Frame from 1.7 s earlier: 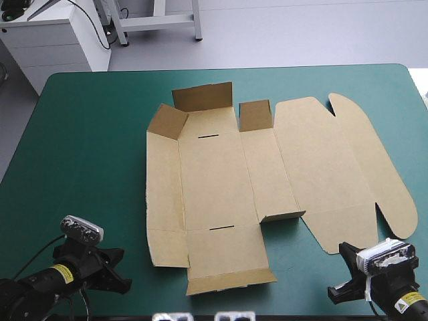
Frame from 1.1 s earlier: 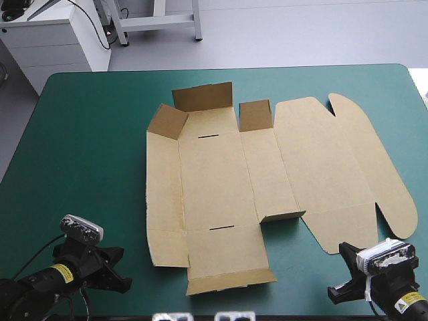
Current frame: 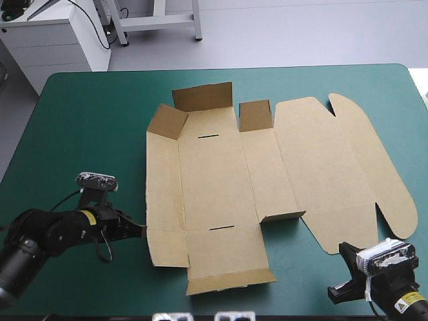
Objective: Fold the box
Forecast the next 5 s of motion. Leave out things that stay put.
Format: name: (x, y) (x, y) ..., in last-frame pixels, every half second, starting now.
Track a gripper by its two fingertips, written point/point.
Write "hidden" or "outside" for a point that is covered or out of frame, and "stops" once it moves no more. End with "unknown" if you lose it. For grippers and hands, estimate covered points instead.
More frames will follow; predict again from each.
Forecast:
brown cardboard box: (269, 183) (269, 183) (269, 183) (269, 183) (269, 183) (269, 183) (269, 179) (269, 173) (261, 184) (251, 197) (247, 207)
left gripper: (130, 218)/(148, 231) (135, 212)/(140, 225) (141, 206)/(131, 220) (148, 201)/(128, 215) (165, 201)/(143, 214) (176, 199)/(158, 210) (173, 190)/(162, 197) (168, 179)/(165, 183) (183, 153)/(181, 158) (202, 125)/(200, 132) (214, 111)/(212, 118)

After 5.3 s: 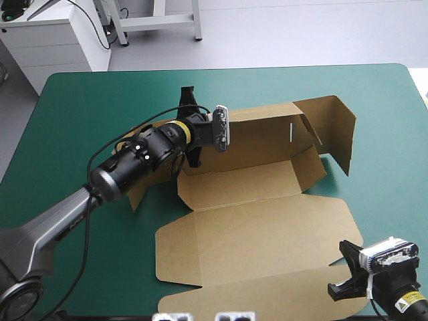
brown cardboard box: (249, 211) (248, 217) (246, 218) (241, 219) (239, 219) (238, 219) (237, 219) (233, 219) (223, 218) (218, 218) (217, 219)
left gripper: (215, 117)/(213, 124) (218, 131)/(214, 137) (220, 133)/(216, 139) (215, 133)/(211, 139) (210, 131)/(207, 137) (209, 131)/(206, 137) (210, 131)/(206, 137) (208, 131)/(204, 137) (205, 131)/(202, 137) (203, 130)/(200, 136) (201, 130)/(198, 136)
right gripper: (341, 243)/(330, 287) (343, 238)/(330, 282) (343, 227)/(330, 267) (340, 180)/(330, 208) (333, 125)/(327, 140) (324, 96)/(321, 105) (316, 109)/(312, 116) (314, 127)/(310, 132) (302, 149)/(299, 155) (290, 165)/(288, 171) (275, 166)/(273, 175)

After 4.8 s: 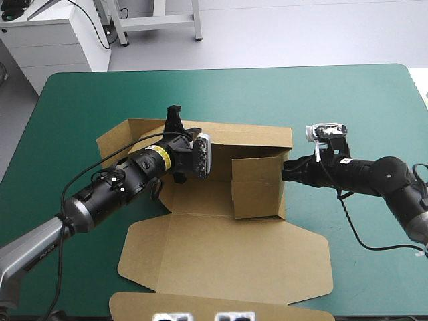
brown cardboard box: (217, 219) (217, 219) (217, 219) (217, 219) (223, 219) (225, 217) (226, 217) (226, 217) (223, 217) (219, 217) (215, 217)
left gripper: (201, 130)/(198, 136) (201, 130)/(198, 136) (201, 130)/(198, 136) (201, 130)/(198, 136) (203, 130)/(199, 136) (203, 130)/(199, 136) (203, 130)/(199, 136) (203, 130)/(199, 136) (200, 129)/(197, 135) (196, 128)/(193, 134) (192, 127)/(189, 133)
right gripper: (284, 165)/(282, 173) (260, 168)/(259, 179) (231, 183)/(230, 200) (233, 178)/(235, 194) (284, 163)/(298, 161) (328, 151)/(341, 149) (340, 130)/(351, 128) (319, 103)/(327, 100) (305, 99)/(311, 99) (300, 109)/(304, 113) (294, 119)/(297, 127)

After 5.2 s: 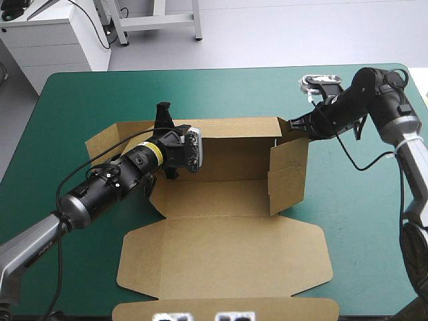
brown cardboard box: (214, 217) (213, 218) (212, 218) (212, 218) (213, 218) (215, 215) (221, 205) (226, 209) (230, 209) (235, 209) (236, 211)
left gripper: (191, 126)/(188, 132) (191, 126)/(188, 132) (190, 126)/(188, 132) (191, 126)/(188, 132) (193, 127)/(189, 133) (194, 124)/(190, 130) (192, 115)/(189, 122) (191, 124)/(188, 130) (194, 126)/(188, 143) (216, 126)/(202, 155) (242, 143)/(224, 172)
right gripper: (292, 123)/(294, 132) (289, 155)/(289, 169) (281, 178)/(287, 193) (274, 184)/(286, 200) (274, 179)/(287, 196) (271, 171)/(286, 188) (263, 158)/(282, 168) (269, 140)/(282, 147) (271, 137)/(279, 141) stops

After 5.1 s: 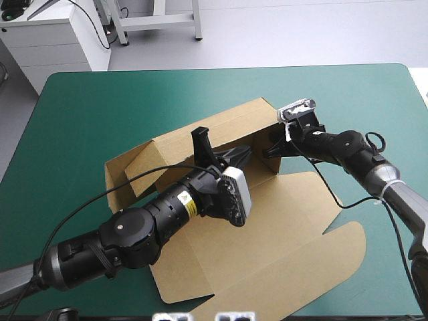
brown cardboard box: (237, 212) (239, 213) (245, 216) (256, 220) (266, 221) (266, 217) (257, 208) (255, 204) (255, 204) (263, 192) (270, 179)
left gripper: (250, 148)/(230, 177) (193, 141)/(183, 158) (133, 131)/(129, 143) (86, 122)/(85, 136) (80, 122)/(79, 136) (80, 122)/(78, 136) (80, 122)/(78, 136) (80, 122)/(78, 136) (80, 122)/(78, 136) (80, 121)/(79, 134) (81, 121)/(81, 132)
right gripper: (270, 136)/(276, 140) (270, 137)/(276, 141) (271, 138)/(278, 141) (280, 139)/(287, 141) (294, 138)/(301, 139) (294, 136)/(301, 136) (283, 133)/(290, 133) (272, 124)/(289, 125) (277, 145)/(296, 141) (295, 132)/(309, 129) (314, 117)/(323, 116)

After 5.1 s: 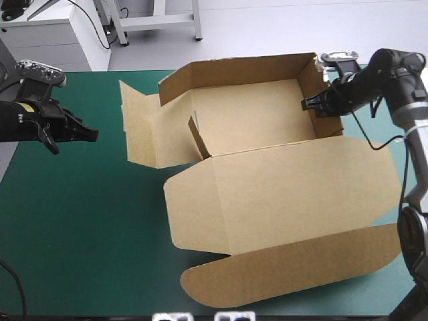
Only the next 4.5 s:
brown cardboard box: (272, 177) (285, 163) (278, 164) (282, 164) (280, 167) (278, 166) (273, 161) (263, 158) (250, 155) (240, 152)
left gripper: (82, 121)/(81, 131) (85, 115)/(86, 125) (136, 113)/(139, 122) (176, 107)/(175, 111) (187, 109)/(186, 113) (195, 104)/(195, 109) (201, 100)/(200, 105) (196, 96)/(195, 102) (186, 92)/(185, 98) (175, 86)/(173, 94)
right gripper: (318, 114)/(326, 114) (345, 102)/(353, 102) (340, 101)/(348, 101) (340, 101)/(348, 101) (325, 104)/(332, 103) (318, 104)/(325, 103) (314, 102)/(321, 101) (307, 100)/(314, 99) (298, 98)/(305, 98) (292, 97)/(299, 96)

